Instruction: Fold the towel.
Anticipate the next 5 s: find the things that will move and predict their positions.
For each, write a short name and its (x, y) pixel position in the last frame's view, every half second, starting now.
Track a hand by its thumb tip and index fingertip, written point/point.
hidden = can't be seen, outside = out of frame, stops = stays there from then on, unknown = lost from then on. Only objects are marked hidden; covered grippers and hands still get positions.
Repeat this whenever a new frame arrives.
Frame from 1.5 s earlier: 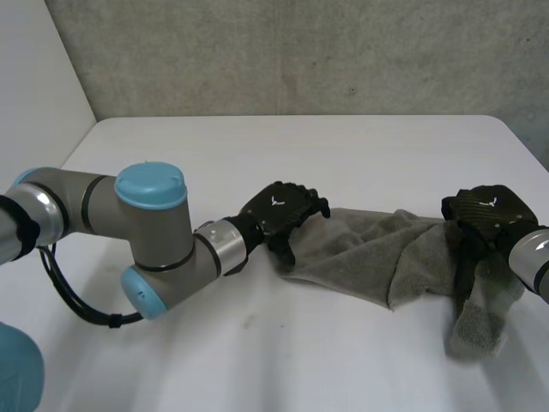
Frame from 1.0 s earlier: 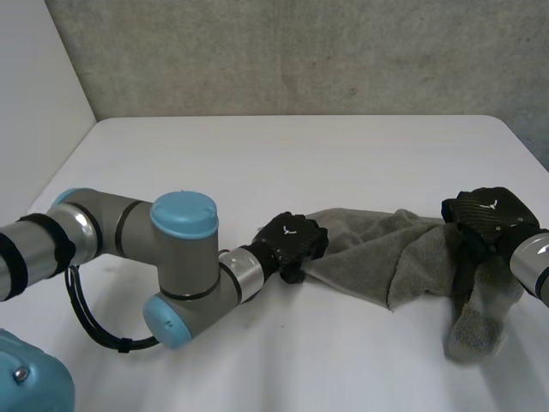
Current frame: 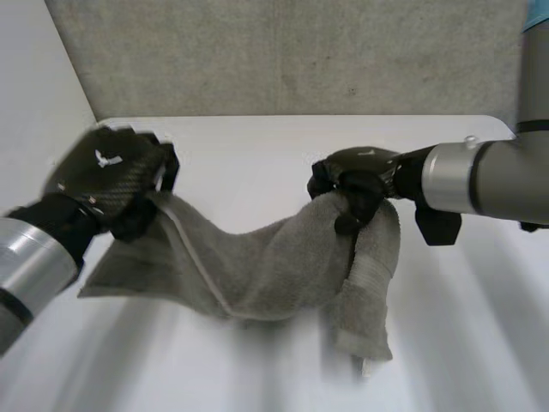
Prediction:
gray towel: (253, 266) (254, 263) (256, 259) (257, 256) (250, 172) (265, 123) (278, 222) (281, 219) (280, 214) (287, 201) (309, 179)
left black robot hand: (148, 218)/(163, 194) (159, 215)/(173, 192) (170, 212)/(183, 191) (182, 209)/(193, 189) (184, 203)/(194, 183) outside (185, 238)/(197, 218) (178, 223)/(190, 203) (173, 220)/(185, 200) (176, 206)/(188, 184) (182, 162)/(197, 136)
right black robot hand: (343, 227)/(316, 196) (334, 247)/(309, 215) (324, 268)/(301, 235) (315, 288)/(294, 255) (308, 245)/(293, 208) outside (359, 285)/(333, 247) (378, 305)/(356, 248) (383, 277)/(377, 245) (401, 219)/(403, 188) (439, 144)/(425, 114)

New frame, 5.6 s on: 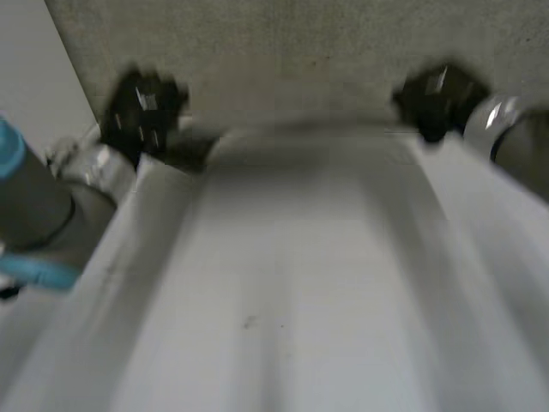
gray towel: (287, 118) (291, 229) (289, 232) (291, 227) (292, 227) (290, 201) (283, 158) (283, 144) (283, 130) (298, 201) (306, 235)
left black robot hand: (160, 154)/(173, 130) (176, 281)/(201, 253) (195, 293)/(217, 251) (154, 294)/(169, 266) (139, 279)/(154, 250) (101, 220)/(119, 189) (75, 145)/(96, 112) (110, 143)/(126, 119) (144, 141)/(155, 125) (126, 220)/(147, 199) (135, 238)/(156, 217)
right black robot hand: (431, 137)/(403, 116) (426, 286)/(402, 257) (436, 282)/(413, 252) (446, 275)/(426, 247) (456, 286)/(438, 265) (499, 220)/(485, 194) (531, 114)/(521, 85) (486, 131)/(474, 106) (442, 148)/(426, 128) (483, 231)/(452, 206) (478, 246)/(447, 221)

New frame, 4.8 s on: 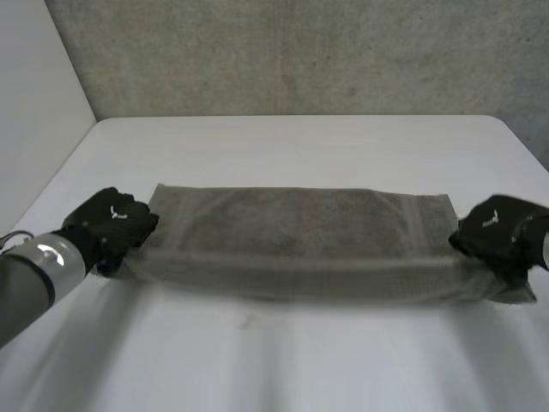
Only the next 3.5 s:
gray towel: (307, 243) (305, 223) (306, 227) (305, 226) (348, 234) (363, 242) (339, 246) (315, 249)
left black robot hand: (115, 267)/(142, 244) (164, 195)/(178, 176) (173, 195)/(202, 138) (172, 217)/(198, 153) (167, 224)/(190, 153) (173, 219)/(195, 143) (189, 213)/(212, 133) (204, 207)/(228, 124)
right black robot hand: (507, 281)/(467, 253) (436, 195)/(417, 173) (443, 201)/(419, 148) (470, 243)/(451, 211) (520, 208)/(505, 188) (509, 187)/(492, 163) (448, 209)/(425, 176) (387, 231)/(359, 189)

